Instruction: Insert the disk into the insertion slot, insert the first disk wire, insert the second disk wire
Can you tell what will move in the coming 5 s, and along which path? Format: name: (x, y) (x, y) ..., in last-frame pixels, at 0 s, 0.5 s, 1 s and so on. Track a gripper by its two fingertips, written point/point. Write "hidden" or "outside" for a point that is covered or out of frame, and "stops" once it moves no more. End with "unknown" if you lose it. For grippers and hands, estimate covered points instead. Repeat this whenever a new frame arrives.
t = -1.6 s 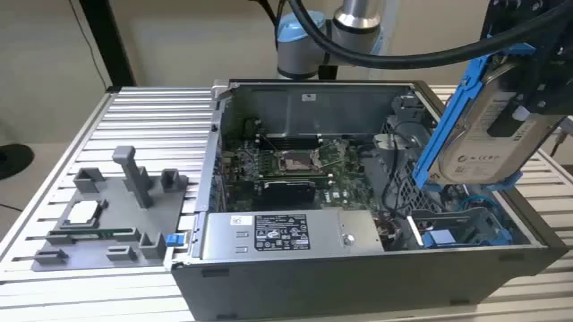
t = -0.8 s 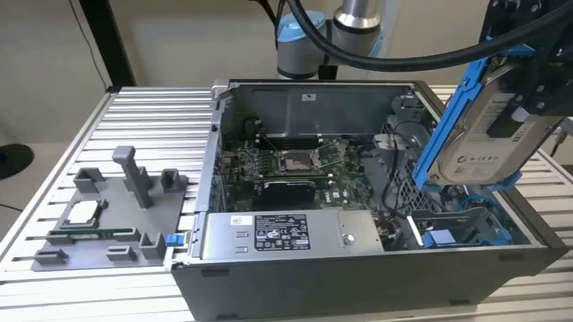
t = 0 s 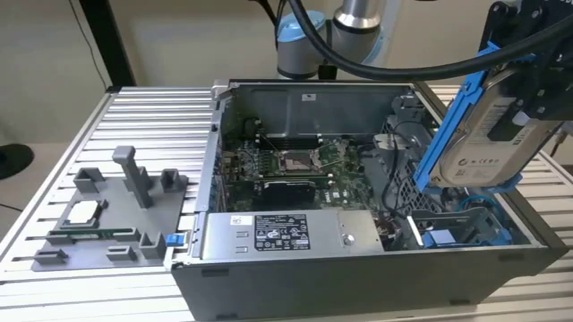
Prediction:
hard disk in blue caddy: (497, 126) (498, 127) (499, 128) (500, 129) (500, 130) (500, 131) (500, 131) (501, 133) (502, 137) (503, 139) (504, 141)
gripper: (491, 130)/(491, 130) (492, 131)/(492, 131) (494, 132)/(494, 132) (494, 132)/(494, 132) (494, 133)/(494, 133) (493, 134)/(493, 134) (493, 134)/(493, 134) (493, 135)/(493, 135) (494, 140)/(494, 140) (496, 144)/(496, 144) (496, 145)/(496, 145)

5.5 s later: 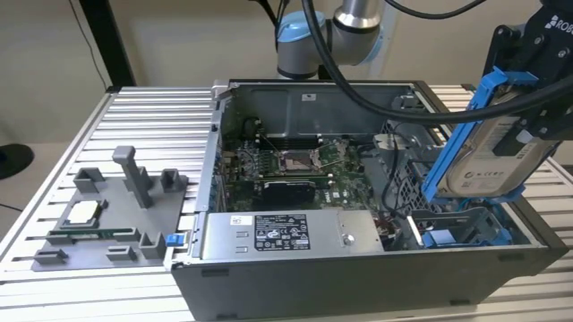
hard disk in blue caddy: (504, 141) (504, 142) (503, 143) (501, 147) (500, 152) (498, 156) (496, 160) (496, 162) (495, 162) (494, 164) (493, 168)
gripper: (496, 145)/(496, 145) (496, 145)/(496, 145) (495, 146)/(495, 146) (494, 148)/(494, 148) (490, 153)/(490, 153) (490, 157)/(490, 157) (490, 162)/(490, 162) (490, 163)/(490, 163) (490, 163)/(490, 163) (489, 165)/(489, 165) (489, 168)/(489, 168)

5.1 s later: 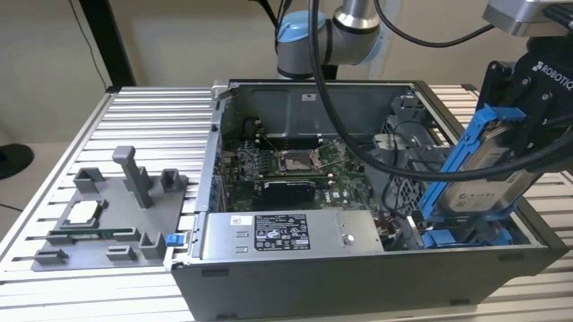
hard disk in blue caddy: (492, 169) (489, 174) (486, 179) (483, 183) (480, 188) (477, 192) (474, 196) (471, 200) (468, 203) (465, 207) (460, 215)
gripper: (488, 169)/(488, 169) (485, 174)/(485, 174) (482, 179)/(482, 179) (479, 183)/(479, 183) (476, 187)/(476, 187) (473, 192)/(473, 192) (469, 197)/(469, 197) (465, 201)/(465, 201) (462, 204)/(462, 204) (462, 203)/(462, 203) (450, 171)/(487, 227)

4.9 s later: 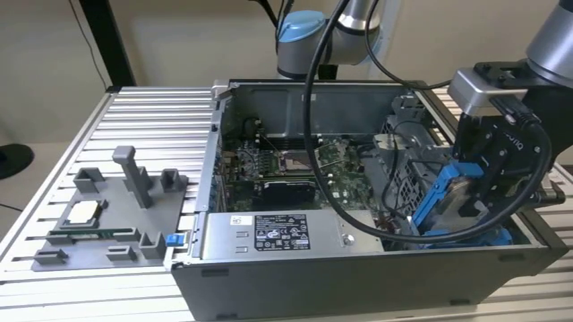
hard disk in blue caddy: (463, 210) (447, 232) (441, 241) stops
gripper: (456, 187)/(474, 215) (450, 171)/(487, 226) (456, 162)/(494, 218) (455, 155)/(494, 210) (455, 148)/(493, 201) (454, 146)/(492, 198) (454, 145)/(491, 198) (448, 139)/(484, 189) (444, 140)/(478, 189) (444, 141)/(475, 189) (443, 140)/(472, 188)

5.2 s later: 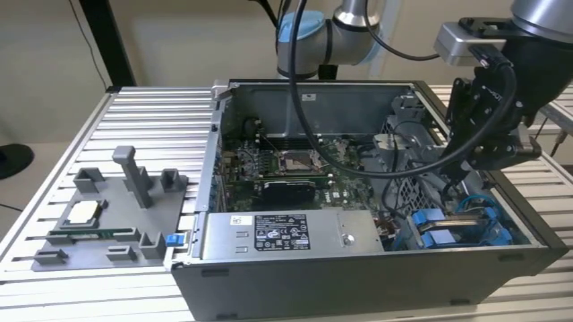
gripper: (443, 139)/(472, 188) (442, 138)/(470, 186) (442, 137)/(470, 186) (442, 137)/(470, 186) (450, 167)/(450, 167) (450, 167)/(450, 167) (450, 168)/(450, 168) (450, 170)/(450, 170) (451, 172)/(451, 172) (456, 176)/(456, 176) (461, 182)/(461, 182)

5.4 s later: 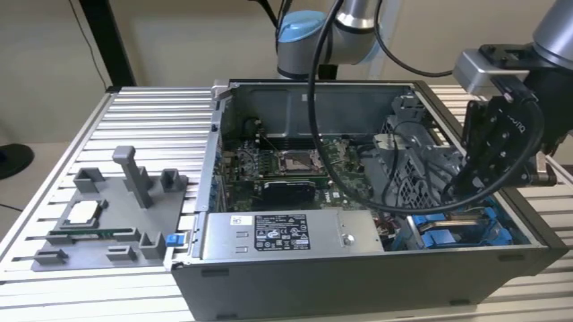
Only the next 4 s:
gripper: (464, 187)/(464, 187) (466, 189)/(466, 189) (466, 190)/(466, 190) (466, 190)/(466, 190) (466, 190)/(466, 190) (466, 192)/(466, 192) (469, 194)/(469, 194) (470, 197)/(470, 197) (474, 199)/(474, 199)

